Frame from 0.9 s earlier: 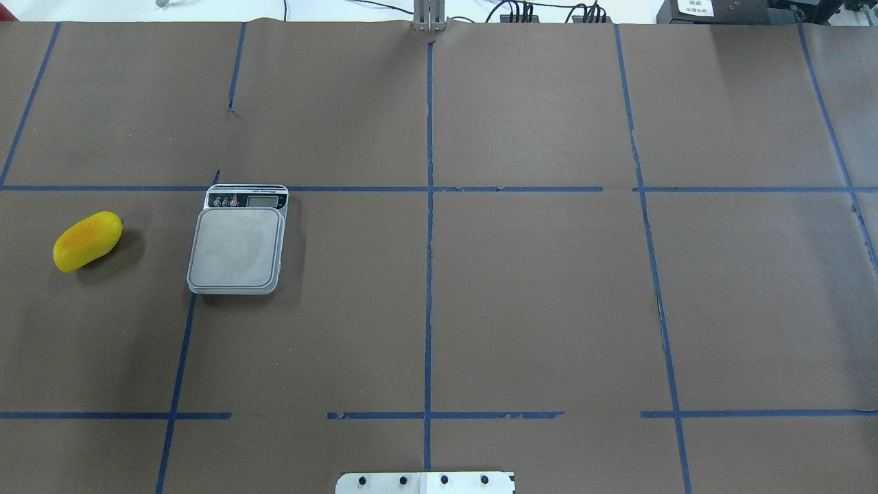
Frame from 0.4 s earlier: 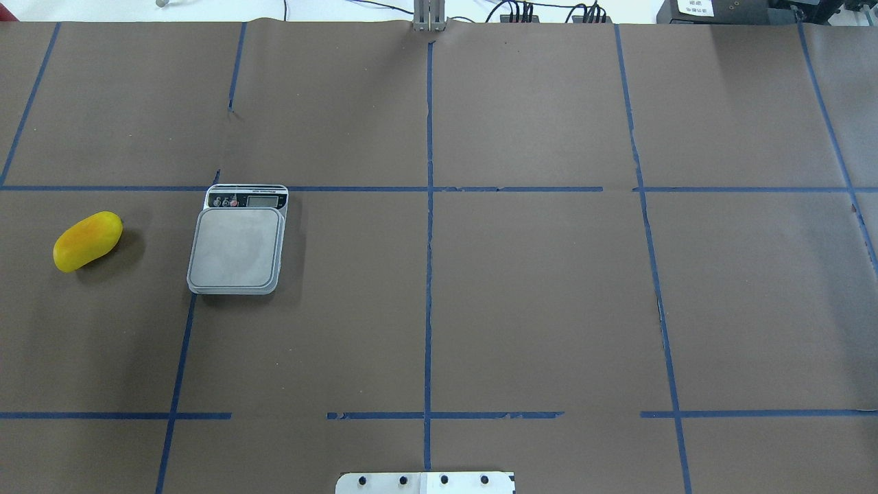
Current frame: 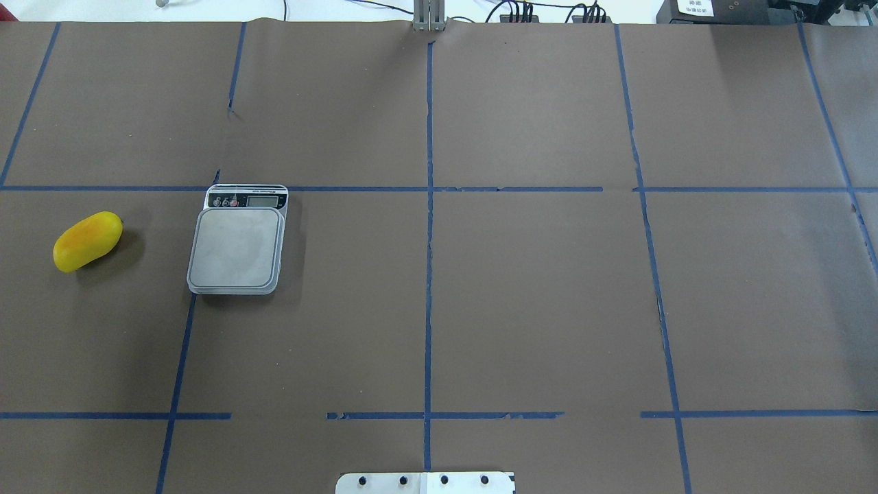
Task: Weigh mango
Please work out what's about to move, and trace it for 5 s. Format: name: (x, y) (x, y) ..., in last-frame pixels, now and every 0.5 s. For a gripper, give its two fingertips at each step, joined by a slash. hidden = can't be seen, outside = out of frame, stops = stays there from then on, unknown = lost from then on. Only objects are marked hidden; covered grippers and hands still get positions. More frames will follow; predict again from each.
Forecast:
yellow mango: (88, 240) (88, 240) (88, 240) (80, 242) (71, 243) (70, 243) (69, 243) (72, 240) (103, 234) (189, 228) (237, 229)
robot's left gripper: outside (22, 174)/(69, 198) (68, 189)/(110, 213) (59, 204)/(100, 227) (64, 219)/(102, 240) (62, 224)/(102, 242) (51, 234)/(92, 249) (65, 236)/(94, 245) (73, 230)/(106, 237) (173, 219)/(208, 218) (227, 231)/(259, 231)

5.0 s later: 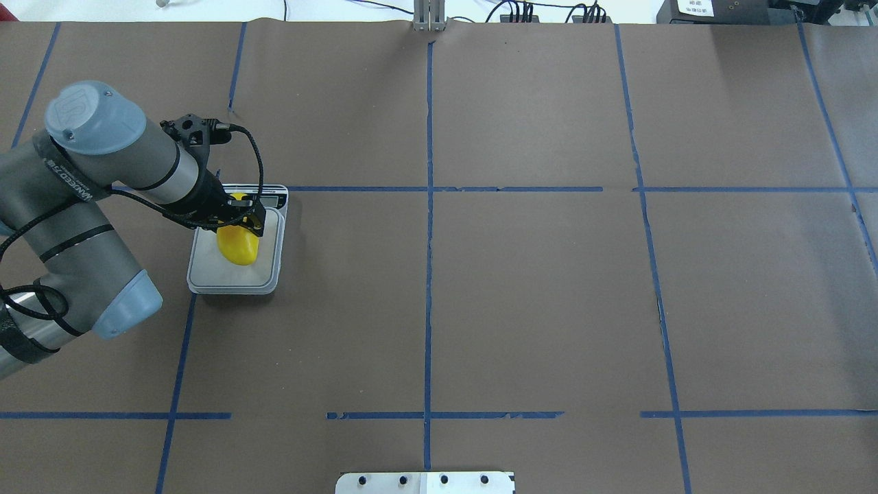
robot's left gripper: (227, 231)/(259, 231) (223, 230)/(256, 231) (199, 203)/(248, 205) (111, 170)/(163, 174) outside outside outside outside outside outside outside

